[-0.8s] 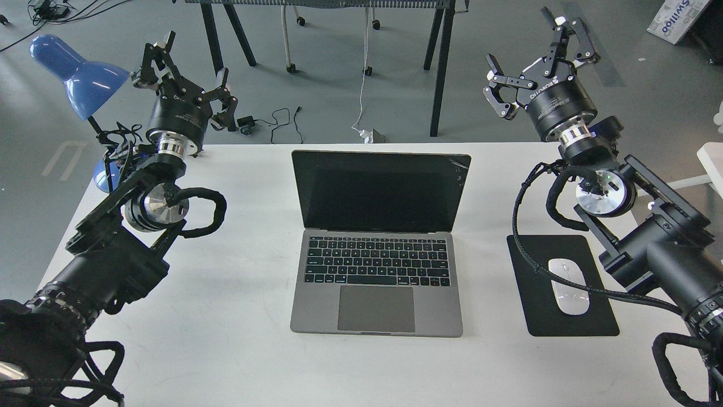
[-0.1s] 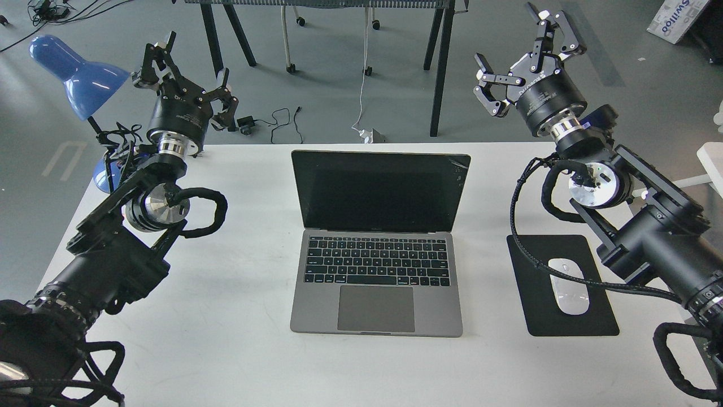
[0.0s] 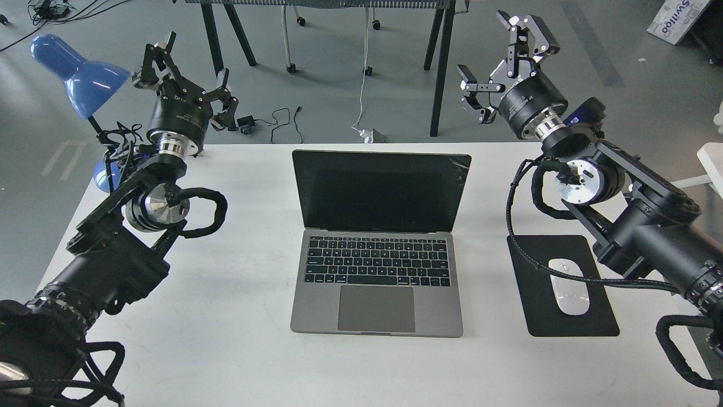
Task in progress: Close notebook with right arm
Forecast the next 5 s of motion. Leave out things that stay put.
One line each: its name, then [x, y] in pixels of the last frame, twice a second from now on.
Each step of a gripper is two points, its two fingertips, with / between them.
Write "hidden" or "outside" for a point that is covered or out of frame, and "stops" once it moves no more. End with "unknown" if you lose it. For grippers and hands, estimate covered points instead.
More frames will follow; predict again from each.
grey laptop: [378, 243] [378, 243] [378, 244] [378, 246] [378, 249] [378, 251] [378, 262] [377, 274] [377, 279] stops
robot's right gripper: [493, 16]/[457, 65] [461, 49]/[442, 99] [454, 63]/[444, 112] [434, 89]/[437, 134] [422, 95]/[429, 137] [409, 106]/[420, 146] [393, 127]/[408, 164] [368, 176]/[391, 204] [359, 248]/[389, 264] [364, 283]/[396, 296] [375, 294]/[408, 303]

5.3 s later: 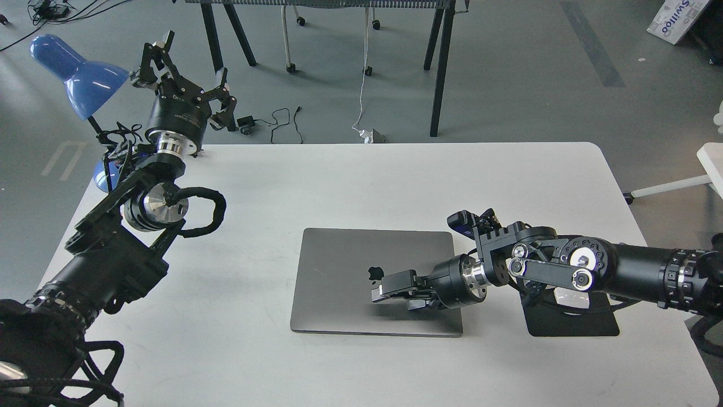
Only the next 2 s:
robot's right gripper: [374, 300]/[407, 309] [359, 204]/[386, 225] outside/[434, 44] outside/[503, 7] outside/[499, 33]

